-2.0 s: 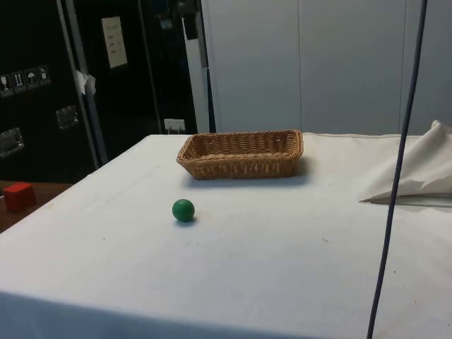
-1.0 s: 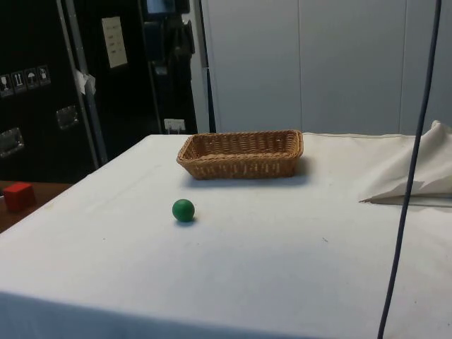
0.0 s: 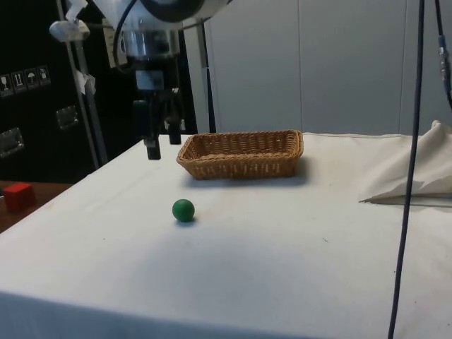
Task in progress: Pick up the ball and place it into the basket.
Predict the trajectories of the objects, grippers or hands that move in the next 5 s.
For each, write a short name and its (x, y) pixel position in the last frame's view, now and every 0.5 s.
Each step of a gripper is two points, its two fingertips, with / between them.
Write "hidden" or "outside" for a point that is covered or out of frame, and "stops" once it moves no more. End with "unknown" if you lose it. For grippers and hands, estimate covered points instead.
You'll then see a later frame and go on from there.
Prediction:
green ball: (184, 210) (184, 210) (184, 210) (184, 210) (183, 211) (179, 199) (176, 172) (178, 143) (186, 127) (198, 131) (208, 131)
black robot gripper: (154, 157)/(175, 143) (160, 184)/(179, 167) (168, 205)/(185, 186) (175, 222)/(189, 202) (180, 224)/(188, 213) (177, 213)/(183, 205) (173, 186)/(180, 180) (176, 156)/(182, 151) (183, 139)/(189, 135) (195, 141)/(202, 137) (205, 140)/(211, 137)

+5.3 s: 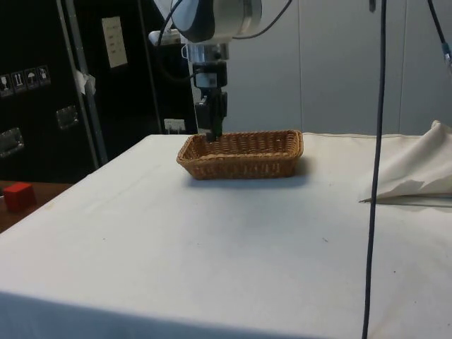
green ball: (213, 131) (221, 130) (226, 140) (227, 144) (227, 146) stops
black robot gripper: (211, 140)/(217, 136) (219, 138)/(224, 135) (224, 147)/(230, 143) (223, 144)/(232, 138) (219, 137)/(233, 129) (216, 131)/(234, 121) (209, 122)/(227, 114) (199, 124)/(217, 116) (189, 124)/(207, 116) (180, 122)/(198, 114) (173, 120)/(190, 112)

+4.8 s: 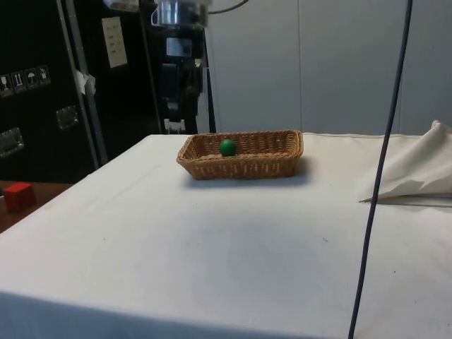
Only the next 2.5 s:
black robot gripper: (175, 121)/(192, 113) (169, 119)/(186, 112) (186, 109)/(201, 107) (198, 103)/(214, 102) (204, 105)/(219, 99) (209, 107)/(224, 97)

